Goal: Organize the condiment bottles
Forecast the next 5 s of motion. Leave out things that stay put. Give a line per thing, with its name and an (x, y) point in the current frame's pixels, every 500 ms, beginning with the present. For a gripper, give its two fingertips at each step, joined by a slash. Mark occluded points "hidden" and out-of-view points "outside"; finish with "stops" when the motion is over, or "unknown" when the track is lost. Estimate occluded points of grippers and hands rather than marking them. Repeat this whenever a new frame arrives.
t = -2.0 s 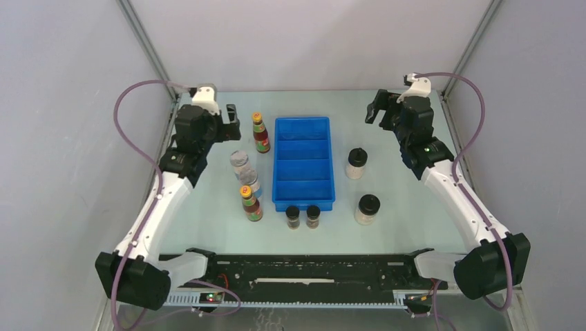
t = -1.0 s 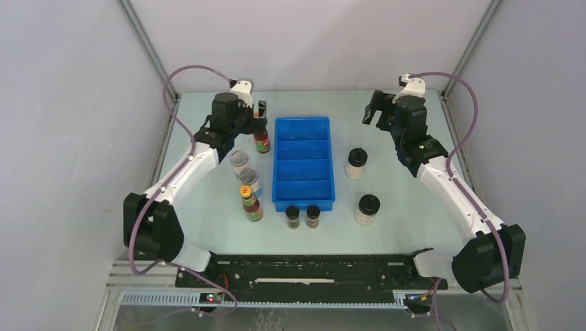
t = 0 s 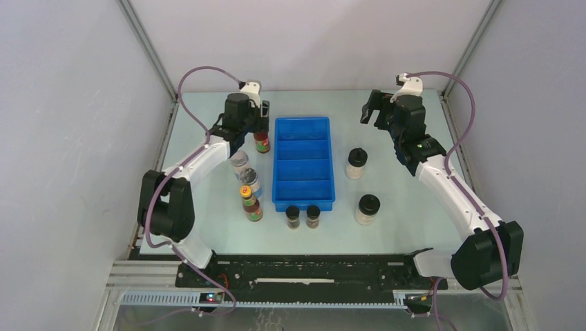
yellow-capped red sauce bottle: (261, 134) (261, 134) (260, 135) (259, 136) (257, 131) (255, 121) (261, 116) (268, 111) (277, 115) (283, 115) (288, 117)
robot's left gripper: (250, 118)/(268, 120) (254, 116)/(262, 117) (252, 115)/(261, 116) (252, 117)/(261, 118) (251, 116)/(259, 117) (248, 100)/(257, 101) (250, 91)/(260, 93) (261, 84)/(271, 86) (274, 92)/(283, 94) (280, 92)/(289, 95) (285, 95)/(293, 97)

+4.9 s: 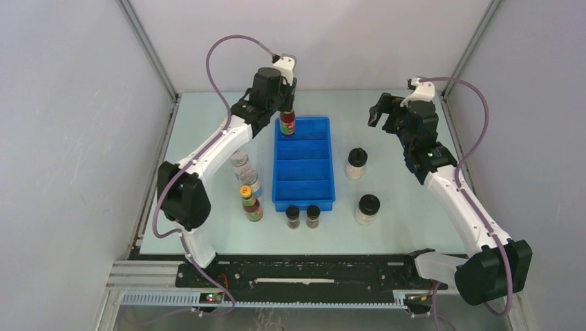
robot's left gripper: (284, 94)/(293, 97) (286, 91)/(294, 94) (286, 98)/(295, 100) (284, 106)/(292, 108) (283, 108)/(291, 110) (284, 107)/(292, 109) (283, 107)/(293, 109) (283, 108)/(297, 111) (276, 99)/(297, 102) (248, 96)/(273, 98) (247, 126)/(265, 135)

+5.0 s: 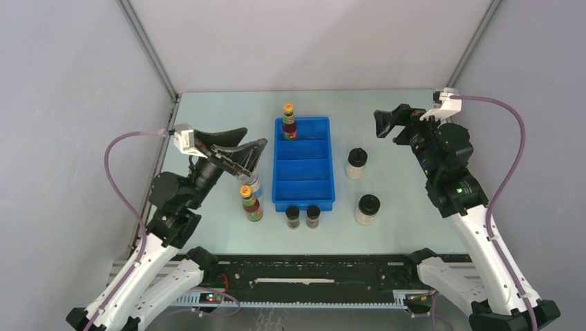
robot's left gripper: (247, 128)/(266, 138) (229, 167)/(248, 168) (236, 185)/(259, 186) (233, 186)/(253, 184) (237, 189)/(258, 187) (239, 189)/(257, 188) (241, 190)/(252, 189) (240, 190)/(248, 189) (241, 192)/(250, 191) (239, 190)/(248, 189) (239, 182)/(249, 181)
robot's right gripper: (376, 112)/(403, 114) (373, 118)/(400, 119) (372, 124)/(399, 124) stops

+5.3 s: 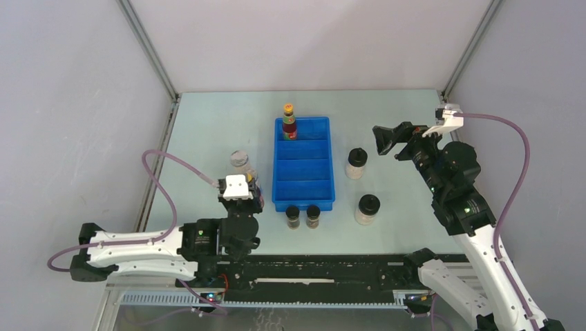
yellow-capped red sauce bottle: (254, 192) (260, 191) (272, 179) (284, 167) (295, 156) (305, 142) (309, 135) (313, 128) (315, 124) stops
robot's left gripper: (241, 178)/(251, 177) (253, 173)/(263, 174) (271, 160)/(281, 162) (280, 145)/(290, 147) (293, 134)/(302, 136) (303, 117)/(311, 120) (310, 110)/(318, 112) (312, 105)/(320, 108) (312, 98)/(320, 101) stops
robot's right gripper: (374, 127)/(401, 127) (375, 127)/(402, 127) (376, 127)/(403, 127) (378, 122)/(405, 123) (378, 116)/(405, 118) (375, 113)/(401, 116) (376, 107)/(401, 111) (375, 99)/(401, 103) (373, 98)/(398, 102) (373, 94)/(397, 98) (375, 91)/(400, 95)

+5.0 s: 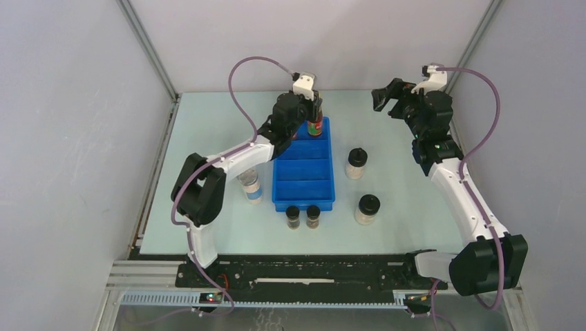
robot's left gripper: (312, 96)/(320, 98) (313, 100)/(320, 102) (314, 99)/(321, 102) (316, 98)/(323, 100) (314, 104)/(321, 106) (314, 106)/(321, 108) (312, 107)/(319, 109) (312, 107)/(319, 110) (309, 103)/(325, 109) (308, 100)/(329, 108) (287, 90)/(319, 97)
robot's right gripper: (375, 91)/(399, 95) (374, 91)/(398, 95) (374, 91)/(398, 95) (374, 91)/(398, 95) (372, 92)/(397, 96) (372, 92)/(397, 96) (372, 92)/(396, 96) (371, 92)/(395, 96) (370, 93)/(394, 96) (370, 95)/(394, 98) (359, 105)/(384, 104)

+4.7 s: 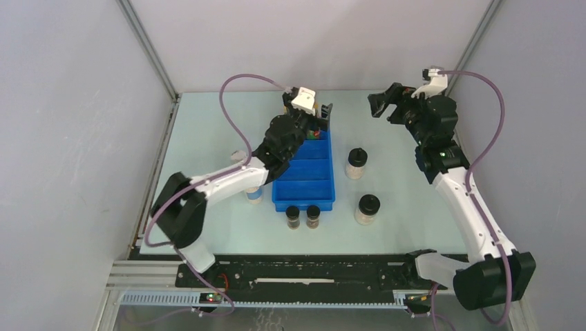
robot's left gripper: (307, 95)/(331, 104) (264, 100)/(298, 102) (210, 139)/(239, 131) (214, 158)/(244, 151) (215, 157)/(241, 149) (224, 160)/(250, 153) (227, 164)/(250, 158) (228, 163)/(249, 158) (231, 162)/(246, 159) (231, 162)/(247, 159) (228, 159)/(244, 155)
robot's right gripper: (369, 96)/(394, 99) (348, 116)/(373, 112) (305, 146)/(328, 134) (302, 151)/(325, 138) (305, 148)/(329, 136) (307, 147)/(331, 136) stops

